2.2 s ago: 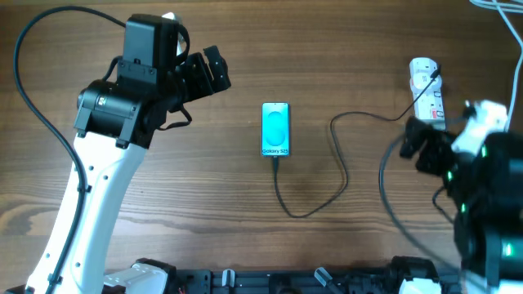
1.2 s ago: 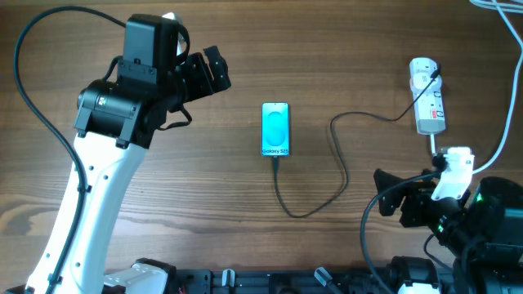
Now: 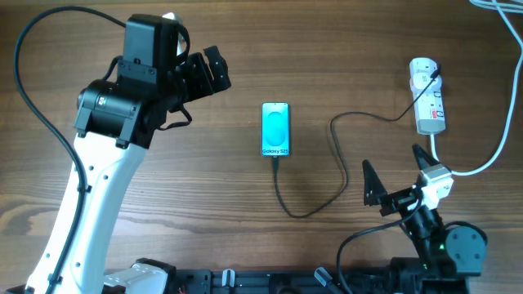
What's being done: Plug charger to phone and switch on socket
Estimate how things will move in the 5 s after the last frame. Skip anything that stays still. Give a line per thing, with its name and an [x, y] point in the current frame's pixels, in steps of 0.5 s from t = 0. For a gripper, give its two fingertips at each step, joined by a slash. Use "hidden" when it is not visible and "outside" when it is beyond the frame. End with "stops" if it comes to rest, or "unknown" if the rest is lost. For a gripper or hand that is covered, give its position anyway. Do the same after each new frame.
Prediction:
robot's left gripper: [180, 79]/[225, 65] [180, 79]/[225, 65] [180, 79]/[225, 65] [180, 79]/[225, 65] [180, 79]/[225, 65] [180, 79]/[225, 65] [180, 79]/[225, 65] [176, 78]/[221, 64] [164, 79]/[211, 64] [139, 125]/[184, 108] [126, 139]/[174, 136]

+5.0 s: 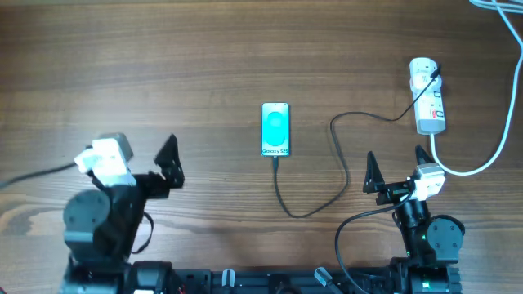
robot's left gripper: [126, 139]/[174, 136] [134, 143]/[180, 146] [129, 142]/[177, 146] [123, 143]/[171, 146] [134, 156]/[177, 153] stops

